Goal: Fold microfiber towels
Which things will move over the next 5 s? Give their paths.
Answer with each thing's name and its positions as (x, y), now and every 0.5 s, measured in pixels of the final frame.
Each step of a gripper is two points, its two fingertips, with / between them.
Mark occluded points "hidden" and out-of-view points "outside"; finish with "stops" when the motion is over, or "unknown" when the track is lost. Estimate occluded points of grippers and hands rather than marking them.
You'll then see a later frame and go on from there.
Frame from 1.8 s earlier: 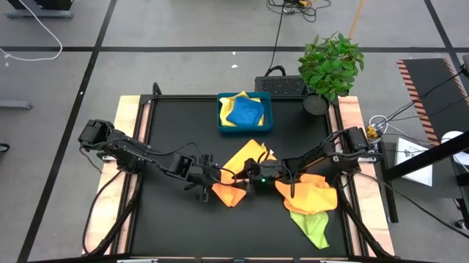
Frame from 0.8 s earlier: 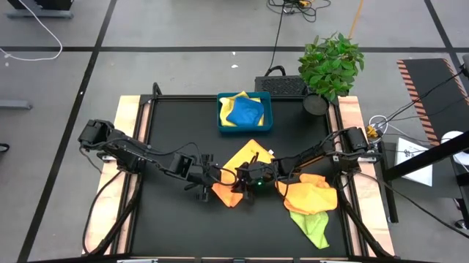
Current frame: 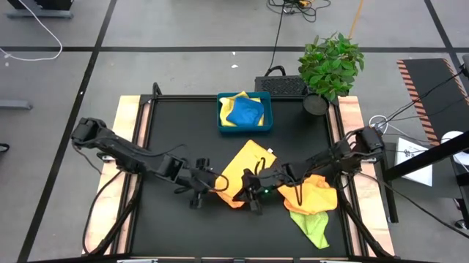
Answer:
orange microfiber towel: (245, 174) (240, 182) (235, 189) (233, 193) (235, 189) (237, 185) (240, 182) (242, 178) stops
left gripper: (215, 188)/(215, 190) (219, 186)/(218, 188) (222, 183)/(221, 185) (229, 172)/(226, 182) (233, 166)/(229, 175) (236, 160)/(233, 169) (240, 156)/(237, 164) (243, 153)/(241, 159) (239, 158)/(236, 166) (235, 184)/(232, 192) (238, 199)/(235, 206)
right gripper: (233, 198)/(232, 200) (236, 197)/(236, 200) (239, 197)/(239, 199) (245, 186)/(246, 194) (249, 179)/(251, 188) (254, 173)/(256, 184) (259, 171)/(261, 180) (263, 170)/(264, 174) (261, 168)/(261, 173) (253, 168)/(252, 174) (250, 168)/(250, 174)

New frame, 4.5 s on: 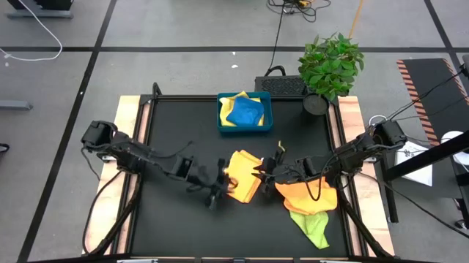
orange microfiber towel: (241, 176) (241, 176) (241, 176) (241, 176) (241, 176) (242, 175) (241, 174) (240, 174) (238, 175) (240, 159) (243, 129)
left gripper: (235, 184)/(232, 192) (238, 199)/(235, 206) (242, 194)/(242, 205) (246, 192)/(244, 204) (245, 195)/(244, 200) (242, 194)/(242, 197) (240, 187)/(240, 189) (237, 180)/(236, 182) (234, 174)/(233, 176) (228, 156)/(227, 158) (225, 124)/(225, 127)
right gripper: (253, 168)/(252, 174) (250, 168)/(250, 174) (253, 169)/(252, 175) (254, 170)/(254, 176) (254, 174)/(254, 180) (257, 179)/(255, 181) (251, 181)/(250, 182) (248, 178)/(248, 180) (248, 178)/(248, 180) (257, 161)/(257, 164) (264, 129)/(264, 131)

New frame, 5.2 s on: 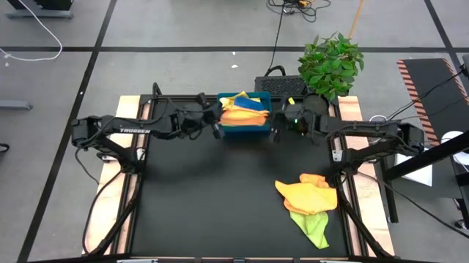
orange microfiber towel: (309, 195) (309, 195) (309, 195) (309, 195) (309, 195) (309, 195) (309, 195) (308, 195) (306, 193) (303, 191) (293, 188)
left gripper: (225, 111)/(225, 113) (226, 111)/(226, 114) (227, 112)/(227, 114) (226, 111)/(226, 116) (223, 109)/(225, 124) (219, 121)/(220, 133) (215, 134)/(216, 142) (211, 146)/(212, 151) (211, 150)/(212, 156) (212, 155)/(212, 161) (226, 158)/(225, 165)
right gripper: (265, 115)/(265, 117) (264, 115)/(264, 117) (262, 114)/(262, 116) (258, 110)/(260, 116) (258, 111)/(261, 124) (263, 130)/(265, 143) (269, 150)/(270, 162) (271, 166)/(272, 177) (263, 169)/(264, 175) (256, 171)/(256, 173) (251, 169)/(252, 172)

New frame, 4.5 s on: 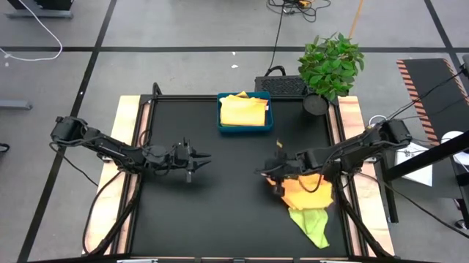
orange microfiber towel: (303, 191) (293, 188) (283, 185) (278, 183) (278, 183) (272, 178) (253, 173) (240, 177) (236, 181) stops
left gripper: (212, 155)/(212, 161) (226, 158)/(225, 165) (239, 162)/(239, 169) (245, 163)/(244, 170) (245, 163)/(244, 168) (238, 159)/(238, 161) (223, 165)/(223, 167) (217, 185)/(216, 187) (215, 196)/(211, 203) (217, 199)/(210, 211) (221, 204)/(213, 213)
right gripper: (256, 171)/(256, 173) (251, 169)/(252, 172) (247, 168)/(248, 170) (245, 167)/(246, 169) (245, 166)/(246, 169) (247, 160)/(248, 165) (254, 153)/(253, 163) (259, 152)/(258, 162) (255, 153)/(256, 160) stops

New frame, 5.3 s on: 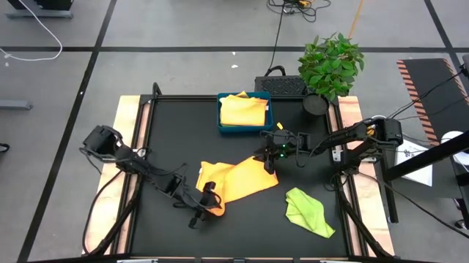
orange microfiber towel: (234, 183) (234, 183) (234, 183) (234, 180) (233, 161) (231, 158) (228, 171) stops
left gripper: (222, 207)/(215, 213) (221, 210)/(218, 212) (218, 211)/(216, 213) (218, 202)/(216, 204) (204, 167)/(203, 169) (191, 158)/(191, 160) (186, 177)/(186, 180) (187, 175)/(187, 177) (190, 167)/(189, 169) (192, 160)/(192, 163) (194, 156)/(197, 162)
right gripper: (253, 153)/(254, 159) (254, 155)/(254, 159) (261, 160)/(261, 164) (256, 159)/(257, 161) (263, 145)/(263, 147) (268, 151)/(268, 153) (269, 176)/(269, 178) (268, 175)/(268, 177) (268, 169)/(268, 171) (267, 163)/(267, 165) (266, 158)/(266, 164)

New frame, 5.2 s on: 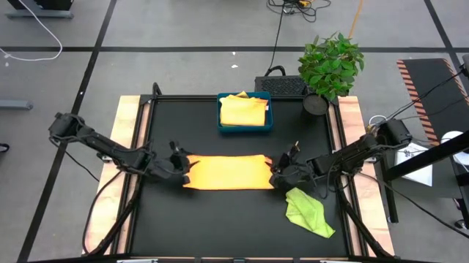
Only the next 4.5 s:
orange microfiber towel: (228, 172) (227, 173) (227, 173) (226, 173) (225, 173) (223, 173) (223, 172) (222, 165) stops
left gripper: (194, 154)/(199, 161) (194, 165)/(196, 172) (194, 176)/(193, 183) (193, 178)/(191, 185) (193, 167)/(192, 175) (193, 157)/(192, 165) (193, 155)/(191, 163) (195, 169)/(195, 177) (195, 180)/(193, 189) (194, 187)/(190, 197)
right gripper: (265, 156)/(265, 163) (266, 159)/(266, 165) (266, 161)/(267, 168) (266, 166)/(266, 172) (263, 176)/(263, 180) (260, 183)/(260, 186) (261, 178)/(261, 184) (258, 156)/(259, 165) (256, 160)/(257, 166) (253, 167)/(254, 171)

